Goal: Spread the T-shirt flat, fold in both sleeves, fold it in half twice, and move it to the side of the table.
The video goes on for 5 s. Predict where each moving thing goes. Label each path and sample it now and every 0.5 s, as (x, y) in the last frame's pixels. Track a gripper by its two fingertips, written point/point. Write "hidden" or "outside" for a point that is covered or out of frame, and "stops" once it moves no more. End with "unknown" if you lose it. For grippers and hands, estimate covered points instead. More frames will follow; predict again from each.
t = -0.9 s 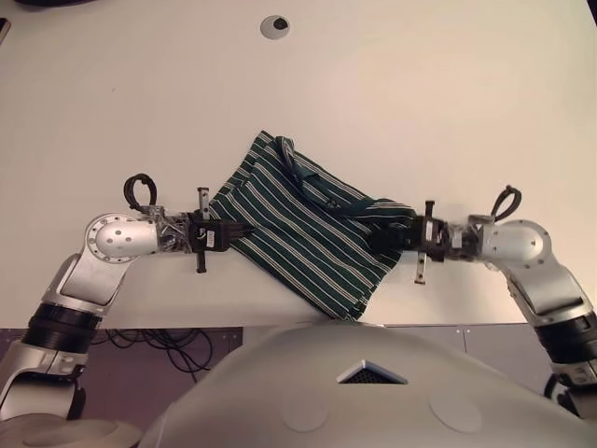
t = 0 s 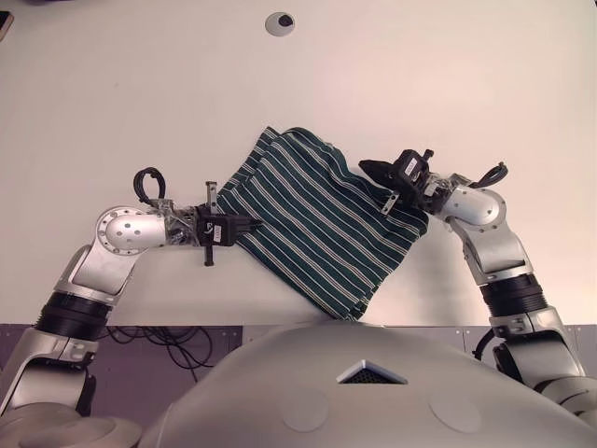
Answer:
green striped T-shirt: (317, 220) (306, 214) (293, 205) (293, 205) (293, 205) (291, 206) (290, 215) (282, 227) (279, 198) (272, 177) (261, 162)
left gripper: (264, 221)/(263, 227) (257, 192)/(256, 197) (252, 167)/(253, 176) (230, 208)/(237, 235) (250, 238)/(249, 269) (270, 247)/(261, 270) (273, 269)/(266, 277) (252, 267)/(248, 285) (243, 201)/(242, 211) (218, 149)/(223, 155) (184, 107)/(194, 109)
right gripper: (360, 161)/(358, 165) (349, 196)/(349, 200) (364, 207)/(363, 215) (395, 242)/(390, 267) (370, 241)/(362, 272) (354, 260)/(351, 278) (354, 271)/(355, 279) (352, 250)/(354, 266) (329, 173)/(332, 186) (325, 118)/(323, 130) (332, 77)/(324, 91)

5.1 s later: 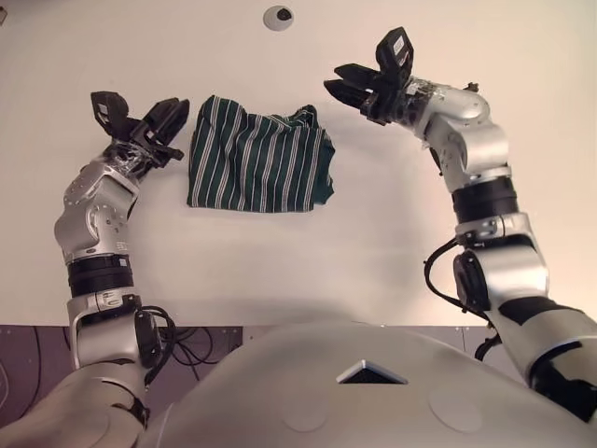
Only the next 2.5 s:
green striped T-shirt: (259, 159) (260, 156) (285, 154) (468, 160) (473, 177) (473, 177)
left gripper: (177, 98)/(188, 100) (228, 109)/(232, 113) (196, 62)/(201, 63) (164, 73)/(169, 74) (147, 85)/(152, 85) (150, 106)/(155, 107)
right gripper: (334, 69)/(324, 83) (298, 135)/(296, 139) (337, 140)/(335, 145) (514, 183)/(511, 188) (580, 1)/(587, 1) (538, 67)/(545, 67)

